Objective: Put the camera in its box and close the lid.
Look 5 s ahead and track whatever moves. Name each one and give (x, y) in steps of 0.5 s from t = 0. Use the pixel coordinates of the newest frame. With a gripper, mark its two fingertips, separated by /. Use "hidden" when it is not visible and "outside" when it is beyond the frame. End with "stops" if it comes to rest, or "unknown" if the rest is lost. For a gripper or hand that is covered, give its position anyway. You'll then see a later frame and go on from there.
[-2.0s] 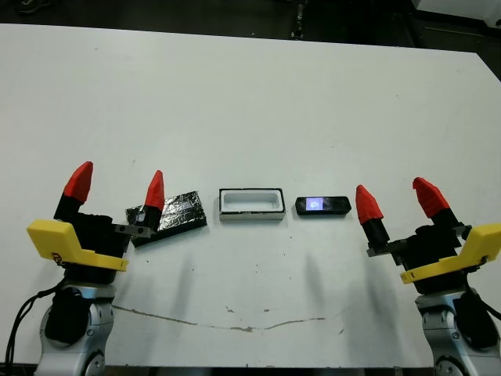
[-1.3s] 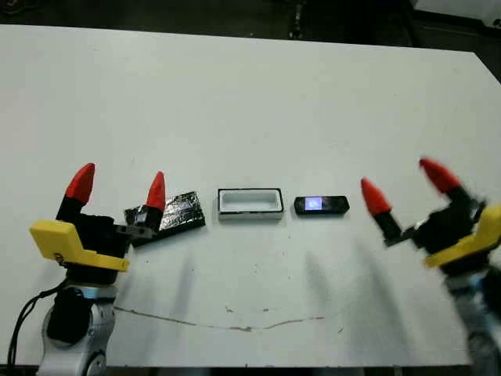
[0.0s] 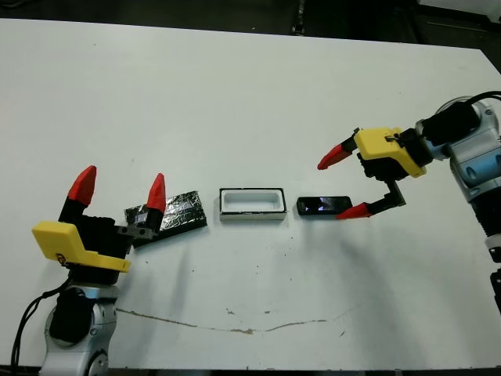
small black camera: (324, 206) (324, 206) (324, 206) (324, 206) (323, 205) (331, 188) (300, 174) (262, 178) (251, 182) (251, 186) (254, 191)
left gripper: (94, 166)/(161, 174) (95, 166)/(161, 173) (97, 168)/(163, 175) (98, 168)/(164, 176) (99, 166)/(164, 174) (99, 167)/(165, 175) (100, 167)/(166, 175) (103, 168)/(168, 176) stops
right gripper: (337, 217)/(318, 168) (322, 226)/(305, 178) (320, 228)/(308, 185) (315, 224)/(307, 193) (311, 216)/(306, 197) (316, 194)/(315, 178) (284, 176)/(289, 159) (246, 182)/(250, 164) (235, 187)/(238, 168) (236, 192)/(237, 173) (239, 197)/(240, 179)

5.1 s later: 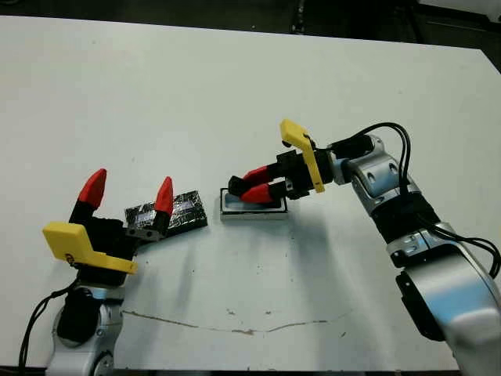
left gripper: (104, 169)/(169, 177) (105, 169)/(170, 176) (105, 169)/(170, 176) (106, 169)/(170, 176) (104, 170)/(168, 177) (113, 159)/(173, 181) (130, 140)/(183, 187) (149, 153)/(183, 206) (168, 174)/(181, 229) (165, 183)/(177, 235) (160, 191)/(171, 240)
right gripper: (240, 198)/(240, 181) (241, 201)/(241, 183) (247, 206)/(245, 183) (254, 211)/(251, 180) (276, 184)/(284, 141) (316, 180)/(332, 147) (359, 205)/(375, 195) (368, 210)/(380, 205) (370, 209)/(376, 207) stops

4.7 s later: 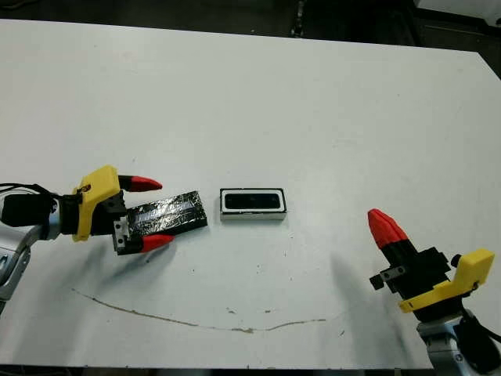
shiny black box lid: (166, 218) (166, 218) (166, 215) (166, 215) (179, 204) (193, 193) (206, 193) (219, 195) (228, 197) (235, 198) (246, 198)
left gripper: (162, 187)/(174, 237) (158, 193)/(169, 241) (158, 195)/(170, 233) (159, 200)/(171, 231) (172, 190)/(185, 219) (185, 180)/(198, 207) (199, 180)/(210, 207) (213, 182)/(222, 211) (222, 183)/(230, 213) (229, 183)/(236, 214) (241, 184)/(248, 216)

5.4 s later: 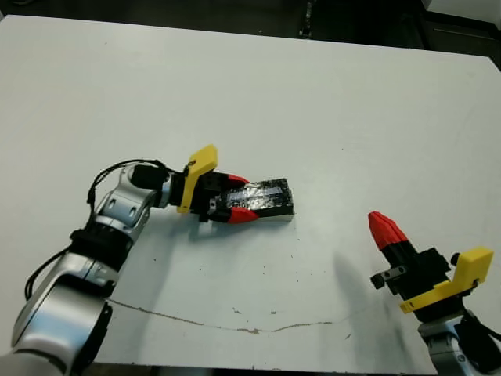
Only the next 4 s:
left gripper: (252, 185)/(258, 217) (261, 186)/(268, 220) (263, 187)/(270, 222) (271, 188)/(272, 231) (271, 187)/(270, 237) (229, 190)/(231, 238) (187, 185)/(196, 230) (163, 149)/(189, 182) (188, 136)/(214, 154)

